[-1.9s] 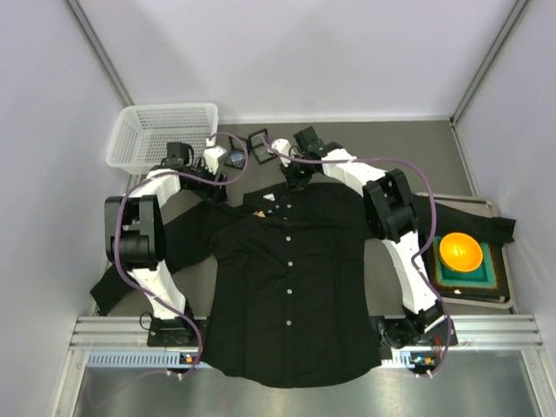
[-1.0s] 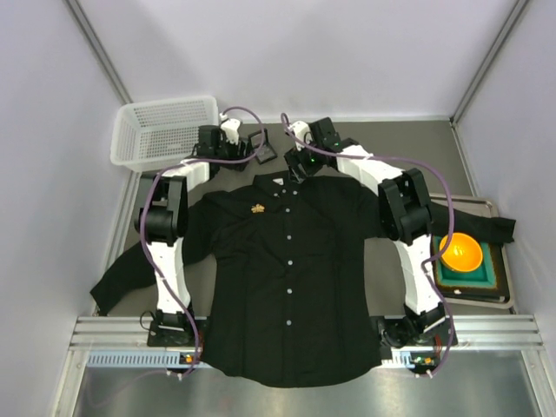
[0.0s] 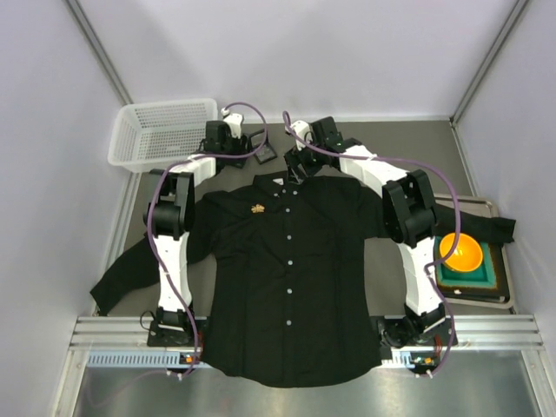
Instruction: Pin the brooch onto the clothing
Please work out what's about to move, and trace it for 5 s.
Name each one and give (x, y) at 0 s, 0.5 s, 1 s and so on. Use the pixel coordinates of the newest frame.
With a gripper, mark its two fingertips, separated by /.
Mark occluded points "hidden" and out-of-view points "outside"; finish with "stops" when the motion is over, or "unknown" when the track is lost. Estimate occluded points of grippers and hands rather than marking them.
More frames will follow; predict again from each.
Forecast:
round brooch: hidden hidden hidden hidden hidden hidden hidden hidden (233, 162) (233, 162) (252, 159)
robot's left gripper: (228, 150)/(244, 154) (229, 152)/(243, 155) (230, 152)/(245, 154) (234, 153)/(239, 154) (233, 155)/(243, 157) (231, 157)/(247, 162) (231, 160)/(242, 163) (235, 158)/(240, 160) (235, 155)/(235, 155) (235, 149)/(235, 149) (254, 140)/(255, 141)
robot's right gripper: (289, 179)/(302, 167) (289, 179)/(302, 168) (289, 179)/(303, 168) (289, 179)/(303, 168) (289, 179)/(302, 168) (288, 178)/(302, 166) (289, 178)/(302, 167) (289, 178)/(302, 167) (288, 179)/(302, 167) (289, 176)/(303, 162) (301, 171)/(310, 147)

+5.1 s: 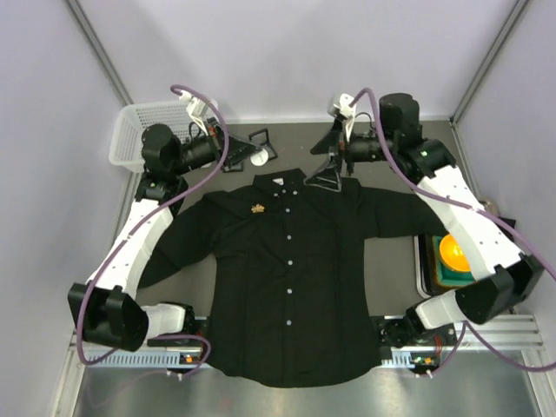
round brooch: (259, 157) (276, 182) (274, 191) (273, 193) (274, 193) (275, 193) (276, 190) (277, 189) (276, 190) (276, 191) (275, 195)
robot's left gripper: (261, 145)/(261, 145) (277, 169)/(277, 170) (277, 179)/(277, 180) (276, 176)/(276, 184) (258, 182)/(261, 191) (266, 185)/(268, 190) (270, 188)/(270, 188) (270, 186)/(270, 186) (269, 187)/(269, 187) (271, 190)/(271, 190) (270, 195)/(270, 195)
robot's right gripper: (304, 180)/(309, 153) (296, 204)/(296, 182) (283, 196)/(283, 184) (277, 192)/(277, 192) (280, 190)/(280, 190) (280, 193)/(280, 193) (280, 192)/(280, 191) (278, 193)/(278, 190) (276, 191)/(276, 191) (276, 193)/(276, 193) (275, 198)/(275, 198)

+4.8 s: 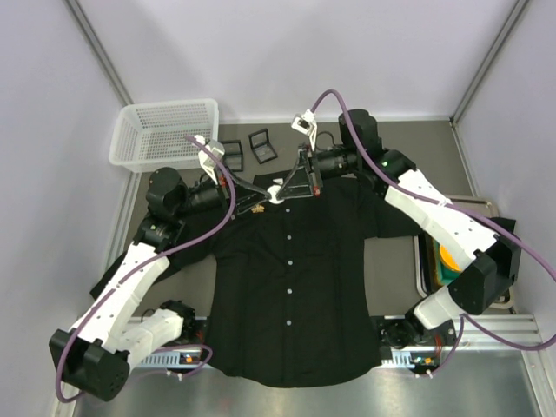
round brooch: (275, 195) (274, 196) (273, 197) (277, 201) (280, 205) (278, 201) (275, 199) (276, 199) (277, 200) stops
robot's right gripper: (276, 197)/(276, 197) (273, 199)/(273, 199) (273, 198)/(273, 198) (274, 201)/(274, 201) (277, 206)/(280, 194) (281, 202)/(284, 189) (274, 203)/(279, 193) (279, 204)/(280, 200) (281, 204)/(281, 204) (284, 210)/(287, 196) (287, 202)/(288, 192)

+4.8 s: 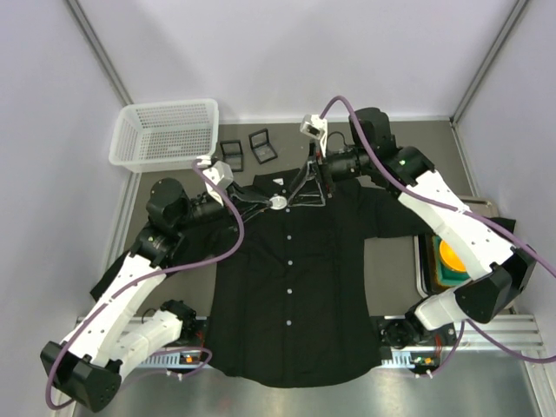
robot's right gripper: (288, 202)/(289, 190) (286, 202)/(286, 199) (286, 202)/(286, 200) (283, 203)/(283, 201) (279, 205)/(280, 201) (279, 207)/(280, 201) (279, 209)/(281, 202) (289, 211)/(291, 193) (286, 203)/(288, 195) (281, 203)/(281, 203) (280, 204)/(280, 204)

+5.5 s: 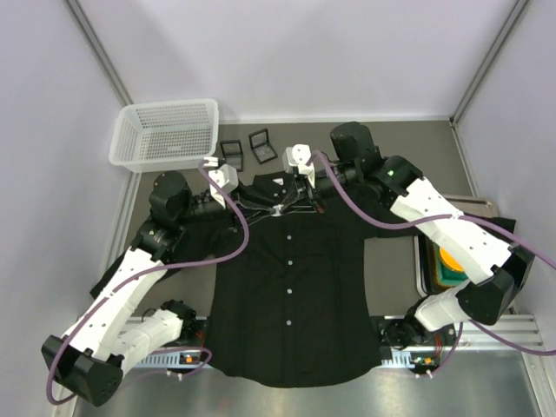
round brooch: (277, 210) (275, 211) (274, 212) (271, 212) (269, 212) (258, 208) hidden hidden hidden hidden hidden
robot's left gripper: (273, 201)/(275, 208) (273, 207)/(274, 211) (272, 208)/(273, 212) (269, 209)/(270, 213) (271, 210)/(271, 210) (251, 207)/(251, 207) (248, 212)/(248, 212) (243, 212)/(243, 212) (241, 213)/(241, 213) (222, 203)/(222, 203) (215, 207)/(215, 207)
robot's right gripper: (279, 210)/(279, 210) (278, 210)/(278, 210) (275, 213)/(275, 213) (273, 213)/(273, 213) (274, 215)/(273, 212) (283, 201)/(286, 186) (273, 201)/(280, 197) (267, 207)/(272, 206) (270, 218)/(278, 217) (257, 218)/(271, 217) (262, 244)/(271, 243)

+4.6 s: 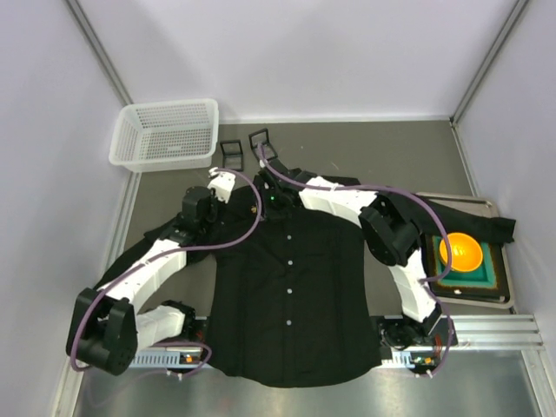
robot's left gripper: (218, 204)/(218, 204) (215, 207)/(215, 207) (234, 206)/(234, 206) (261, 207)/(261, 207) (291, 207)/(291, 207) (299, 213)/(299, 213) (296, 208)/(296, 208) (295, 206)/(295, 206) stops
robot's right gripper: (257, 222)/(270, 221) (262, 248)/(271, 247) (280, 211)/(292, 208) (312, 202)/(324, 201) (322, 204)/(332, 203) (325, 203)/(325, 203) (314, 196)/(327, 196) (307, 199)/(317, 199) (312, 200)/(312, 200) (305, 198)/(305, 198) (307, 194)/(312, 194)

